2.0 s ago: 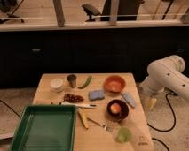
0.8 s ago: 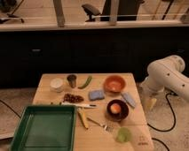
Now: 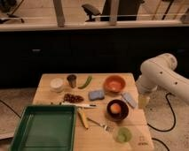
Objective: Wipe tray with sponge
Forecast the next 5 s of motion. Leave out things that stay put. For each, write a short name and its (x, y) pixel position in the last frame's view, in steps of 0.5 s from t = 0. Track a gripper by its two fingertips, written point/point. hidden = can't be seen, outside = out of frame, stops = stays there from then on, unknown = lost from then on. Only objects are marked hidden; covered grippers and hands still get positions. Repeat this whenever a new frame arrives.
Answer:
robot's right gripper: (138, 108)/(134, 87) (134, 106)/(130, 86) (129, 106)/(126, 85) (124, 105)/(121, 84) (121, 104)/(119, 84) (116, 104)/(116, 84) (113, 103)/(114, 84) (111, 102)/(112, 83) (108, 101)/(110, 84) (106, 100)/(109, 83) (103, 99)/(108, 82)

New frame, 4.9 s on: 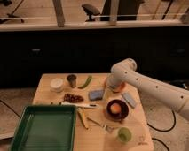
robot's right gripper: (104, 99)/(108, 83) (102, 98)/(106, 82) (99, 98)/(105, 83) (98, 99)/(105, 85) (98, 101)/(104, 86) (96, 101)/(103, 87) (95, 102)/(102, 88) (94, 103)/(101, 89) (94, 104)/(100, 90) (94, 105)/(100, 91) (94, 105)/(100, 92)

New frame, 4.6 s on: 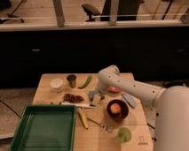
blue sponge: (97, 95) (96, 96) (95, 97) (95, 98) (94, 99) (94, 99) (94, 100) (94, 100) stops
robot's right gripper: (94, 105)/(100, 91) (94, 104)/(99, 93) (96, 101)/(98, 97) (96, 101)/(99, 96) (96, 103)/(99, 96) (97, 101)/(98, 98) (97, 102)/(98, 99) (97, 104)/(98, 98) (97, 104)/(99, 99) stops

